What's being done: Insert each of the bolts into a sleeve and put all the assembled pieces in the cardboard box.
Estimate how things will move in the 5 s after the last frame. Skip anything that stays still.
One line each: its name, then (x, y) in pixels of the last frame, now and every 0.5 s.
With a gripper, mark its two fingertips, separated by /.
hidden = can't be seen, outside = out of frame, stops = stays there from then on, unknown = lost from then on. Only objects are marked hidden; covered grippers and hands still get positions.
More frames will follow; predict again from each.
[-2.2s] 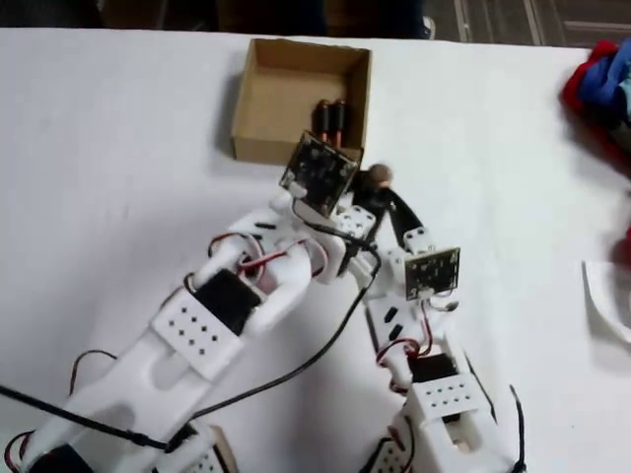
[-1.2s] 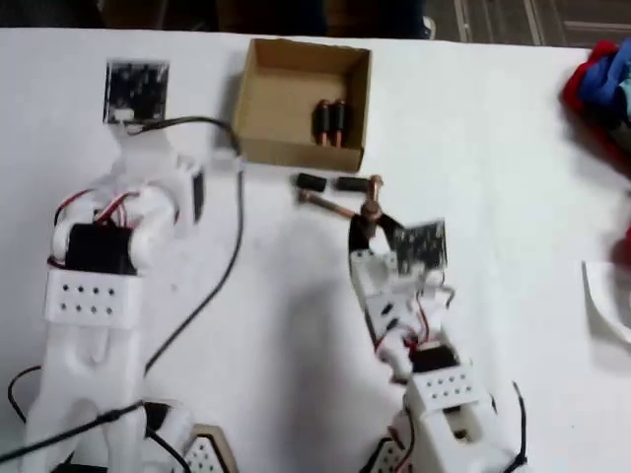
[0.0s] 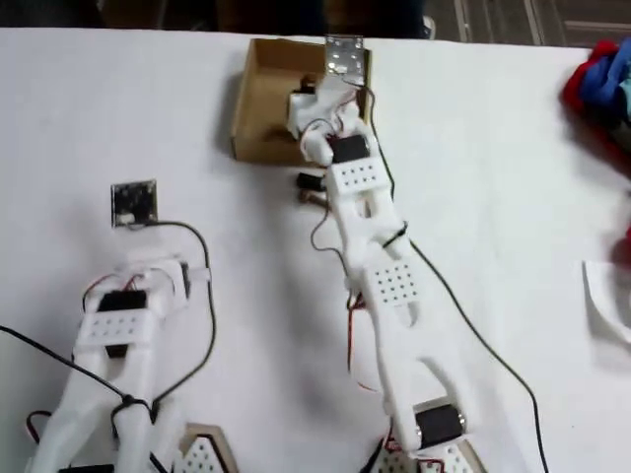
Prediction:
copper bolt: (311, 100) (311, 110) hidden hidden hidden (303, 128) stops
black sleeve: (310, 97) (310, 107) hidden hidden hidden (302, 121) stops
copper bolt: (329, 206) (329, 206) (329, 206) (329, 206) (329, 206) (329, 206) hidden hidden hidden (326, 237) (326, 237)
right gripper: (302, 100)/(320, 97) (301, 110)/(320, 106) (299, 114)/(320, 109) (304, 120)/(324, 113) (314, 128)/(331, 119) (321, 139)/(336, 127) (320, 161)/(334, 147) (319, 183)/(333, 167) (315, 207)/(328, 188) (304, 223)/(317, 201) (307, 197)/(320, 177)

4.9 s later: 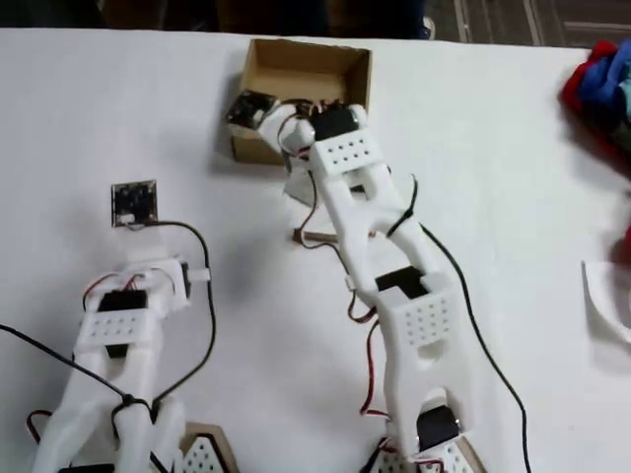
left gripper: (141, 273)/(156, 274) (141, 273)/(156, 274) (141, 273)/(156, 274) (141, 273)/(156, 274) (141, 273)/(156, 274) (141, 273)/(156, 274) (141, 273)/(156, 274) (141, 273)/(156, 274) (143, 273)/(158, 274) (218, 241)/(236, 243) (282, 259)/(304, 257)
right gripper: (307, 197)/(320, 176) (307, 198)/(320, 178) (314, 201)/(329, 182) (308, 206)/(322, 187) (301, 212)/(314, 192) (300, 210)/(313, 192) (301, 209)/(312, 194) (319, 189)/(329, 176) (409, 164)/(422, 151) (434, 238)/(451, 232) (444, 263)/(462, 260)

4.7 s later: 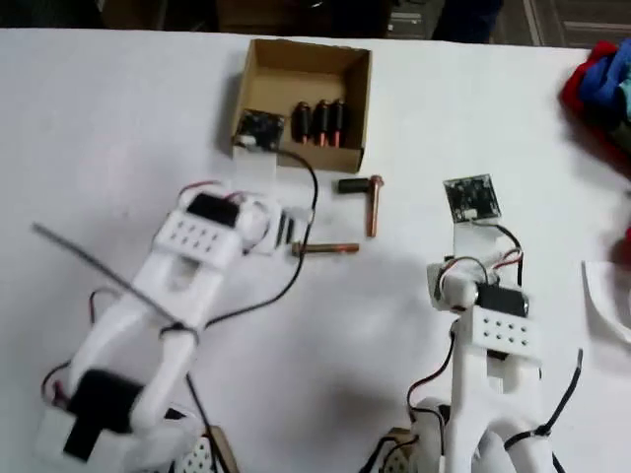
copper bolt: (325, 248) (325, 248) (325, 248) (326, 248) (327, 247) (329, 246) (330, 238) stops
left gripper: (247, 228)/(267, 231) (292, 262)/(315, 258) (287, 236)/(311, 227) (294, 236)/(318, 227) (294, 240)/(318, 232) (294, 245)/(318, 236) (295, 230)/(320, 222) (291, 225)/(315, 215) (296, 224)/(320, 214) (307, 231)/(330, 219) (305, 235)/(327, 222)

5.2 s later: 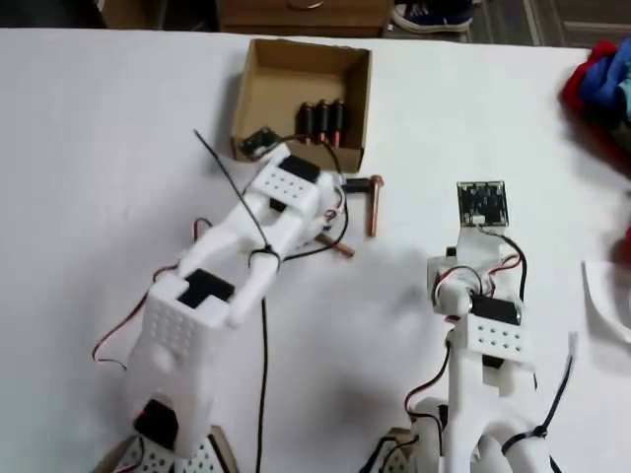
copper bolt: (324, 239) (299, 263) (265, 258) (265, 257) (265, 258) (266, 237) (272, 186) (278, 134) (313, 141) (344, 155) (350, 163)
black sleeve: (453, 256) (453, 256) (453, 256) (453, 256) (453, 256) (443, 254) (418, 248) (393, 242) (387, 200) (363, 196) (363, 195)
left gripper: (302, 235)/(323, 221) (283, 254)/(305, 249) (257, 243)/(279, 248) (259, 243)/(277, 248) (262, 243)/(277, 248) (262, 222)/(277, 227) (265, 170)/(282, 176) (268, 118)/(287, 125) (301, 125)/(321, 132) (324, 135)/(343, 144) (334, 143)/(351, 153)
right gripper: (444, 262)/(462, 260) (444, 262)/(462, 260) (444, 262)/(462, 260) (444, 262)/(462, 260) (444, 262)/(462, 260) (433, 259)/(453, 257) (408, 252)/(428, 248) (383, 245)/(403, 239) (377, 203)/(398, 197) (352, 200)/(375, 194) (353, 199)/(375, 193)

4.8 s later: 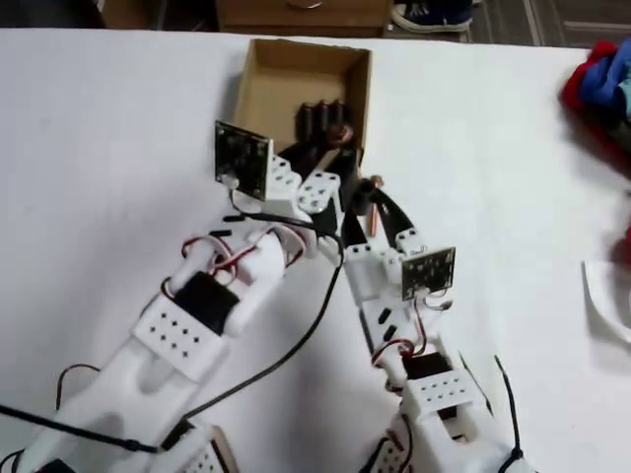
copper bolt: (348, 158) (353, 170) (358, 183) (360, 189) (366, 189) (364, 196) (363, 204) (374, 205) (387, 183) (391, 125) hidden
black sleeve: (363, 195) (362, 196) (362, 197) (362, 198) (365, 198) (364, 201) (363, 204) (374, 206) (386, 182) (392, 174) hidden
left gripper: (330, 137)/(348, 147) (338, 152)/(355, 162) (346, 167)/(362, 177) (350, 175)/(366, 185) (359, 176)/(376, 185) (351, 179)/(373, 192) (324, 174)/(362, 193) (151, 164)/(190, 168) (121, 190)/(159, 190) (123, 198)/(161, 198) (127, 210)/(164, 211)
right gripper: (353, 199)/(376, 193) (353, 199)/(375, 194) (352, 200)/(375, 194) (353, 200)/(375, 194) (355, 200)/(378, 194) (355, 203)/(377, 196) (353, 205)/(376, 199) (364, 204)/(385, 201) (377, 184)/(397, 181) (382, 125)/(401, 124) (333, 86)/(353, 85)

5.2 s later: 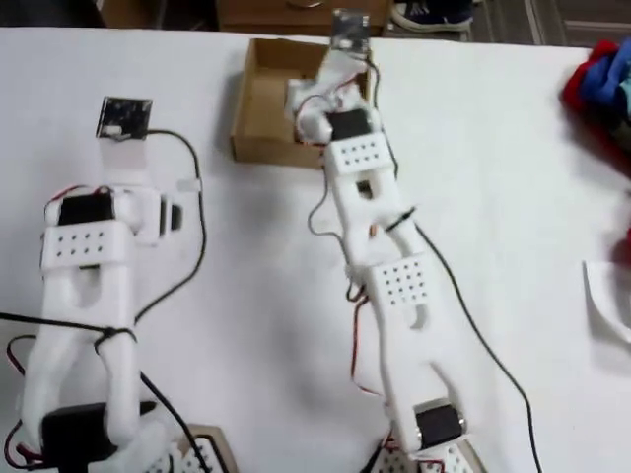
copper bolt: hidden (292, 113) (290, 120) hidden (277, 131) (277, 131) (277, 131) (277, 131) (277, 131) hidden hidden
left gripper: (128, 215)/(166, 216) (132, 223)/(169, 225) (133, 225)/(170, 227) (133, 225)/(170, 227) (133, 226)/(170, 228) (153, 230)/(188, 234) (159, 233)/(193, 238) stops
right gripper: (303, 95)/(321, 94) (286, 110)/(304, 108) (281, 120)/(300, 117) (278, 122)/(302, 118) (320, 112)/(345, 110) (348, 140)/(368, 127) (353, 171)/(371, 155) (353, 192)/(372, 173) (346, 201)/(365, 181) (333, 211)/(350, 191) (327, 216)/(341, 197)

